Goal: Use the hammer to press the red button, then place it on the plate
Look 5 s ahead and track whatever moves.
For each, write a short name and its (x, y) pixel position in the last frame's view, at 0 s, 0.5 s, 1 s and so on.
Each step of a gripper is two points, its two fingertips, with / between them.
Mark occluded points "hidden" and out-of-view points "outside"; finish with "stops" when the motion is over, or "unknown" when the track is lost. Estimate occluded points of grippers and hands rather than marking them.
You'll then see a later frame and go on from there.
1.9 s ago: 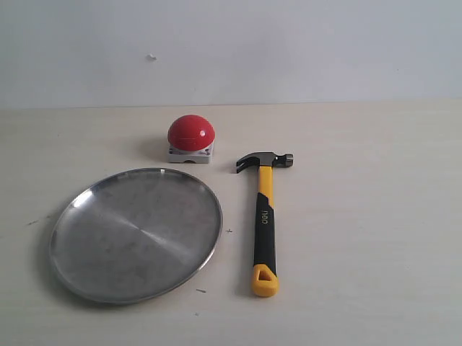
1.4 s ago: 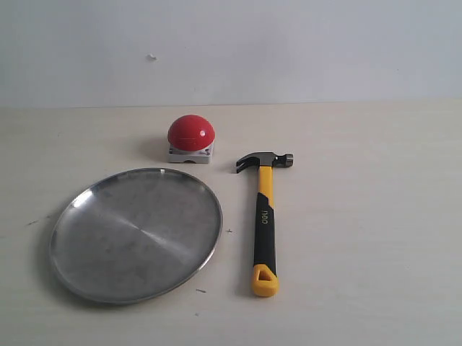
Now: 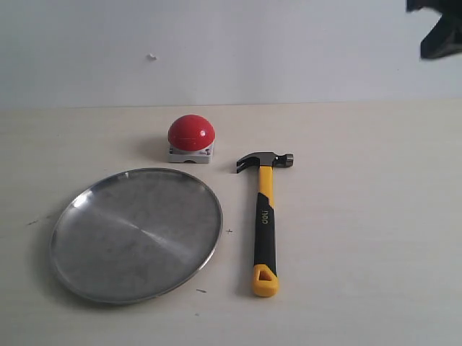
yellow and black claw hammer: (265, 221) (265, 221) (265, 221) (265, 221) (265, 221) (265, 221) (265, 221) (265, 221) (270, 218) (275, 215) (273, 165)
robot's right gripper: (423, 54)/(423, 54) (295, 181)/(295, 181) (268, 171)/(269, 171) (264, 188)/(268, 187) (272, 171)/(279, 171) (268, 171)/(276, 170) (254, 180)/(283, 179) (248, 183)/(275, 183) (253, 188)/(278, 188) (259, 188)/(276, 188) (255, 128)/(272, 127)

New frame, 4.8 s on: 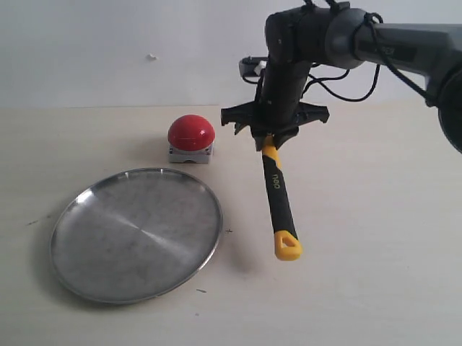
yellow and black claw hammer: (276, 186) (269, 133) (277, 151) (256, 125) (234, 99) (228, 93) (227, 92) (227, 92) (227, 92) (225, 91) (220, 88)
robot's left gripper: outside outside outside outside outside outside outside (46, 96)/(57, 100) (223, 139)/(256, 160) (223, 130)/(259, 140) (236, 138)/(252, 143)
robot's right gripper: (257, 151)/(274, 151) (252, 92)/(269, 93) (258, 109)/(275, 108) (242, 40)/(262, 41) (218, 35)/(237, 38) (216, 35)/(234, 38) stops

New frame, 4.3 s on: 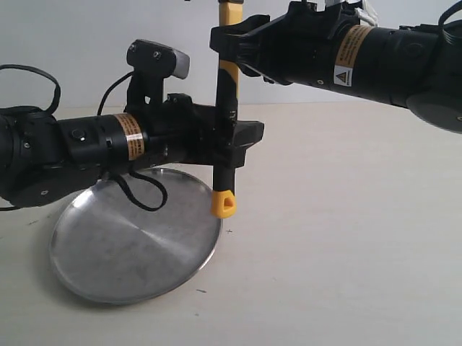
yellow and black claw hammer: (227, 92) (222, 89) (217, 86) (205, 88) (165, 111) (120, 125) (113, 153) (118, 152) (123, 151) (122, 145) (123, 131)
robot's left gripper: (226, 118)/(262, 133) (229, 135)/(255, 142) (237, 139)/(253, 143) (227, 133)/(242, 135) (173, 143)/(187, 144) (120, 165)/(135, 169) (114, 184)/(129, 188) (120, 180)/(135, 184) (127, 184)/(141, 187) (128, 179)/(143, 183) (124, 158)/(139, 161)
robot's right gripper: (212, 36)/(230, 37) (212, 36)/(230, 37) (213, 35)/(231, 37) (200, 17)/(232, 20) (216, 12)/(251, 11) outside outside (396, 46)/(397, 46) outside outside (447, 210)/(447, 210)

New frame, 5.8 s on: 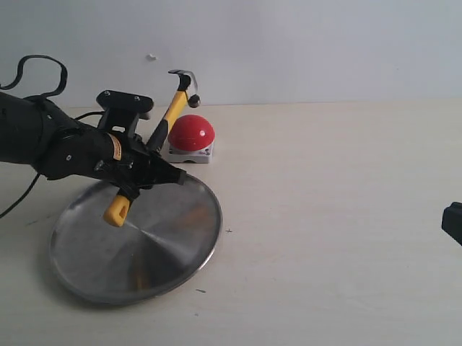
yellow and black claw hammer: (154, 148) (147, 156) (148, 151) (144, 139) (129, 121) (114, 125) (139, 127) (138, 133) (100, 147) (103, 162) (112, 182)
robot's left gripper: (152, 172)/(166, 176) (144, 181)/(159, 185) (139, 130)/(154, 133) (143, 196)/(158, 200) (121, 125)/(138, 128) (113, 156)/(130, 159) (136, 170)/(151, 173) (149, 180)/(155, 182) (129, 203)/(134, 206) (126, 198)/(133, 195) (136, 214)/(143, 210)

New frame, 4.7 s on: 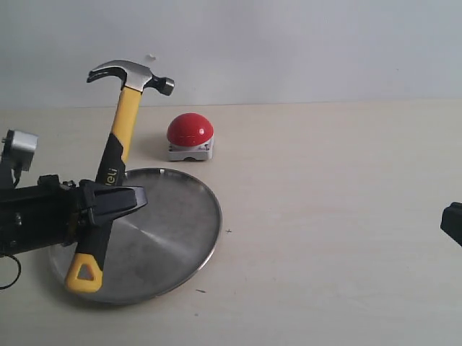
yellow and black claw hammer: (115, 169) (110, 191) (112, 199) (114, 207) (112, 214) (114, 223) (113, 225) (112, 223) (111, 221) (110, 221) (115, 232)
robot's left gripper: (140, 198)/(147, 193) (133, 221)/(140, 219) (123, 228)/(132, 228) (125, 236)/(134, 238) (127, 244)/(136, 243) (122, 253)/(132, 252) (127, 252)/(136, 251) (122, 249)/(133, 246) (122, 249)/(133, 246) (122, 250)/(132, 247) (121, 249)/(138, 244)

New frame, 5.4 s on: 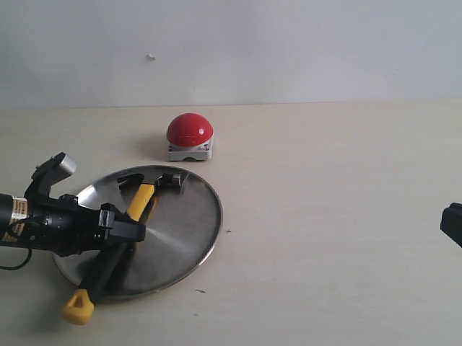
robot's left gripper: (118, 242)/(146, 234) (101, 198)/(128, 191) (5, 140)/(5, 140) outside outside outside outside outside outside stops
robot's right gripper: (442, 219)/(442, 218) (442, 219)/(442, 218) (442, 219)/(442, 218) (442, 219)/(442, 218) (442, 219)/(442, 218) (442, 219)/(442, 218) (442, 219)/(442, 218) (442, 219)/(442, 218) (442, 219)/(442, 218) (438, 221)/(438, 221) (450, 213)/(450, 212)

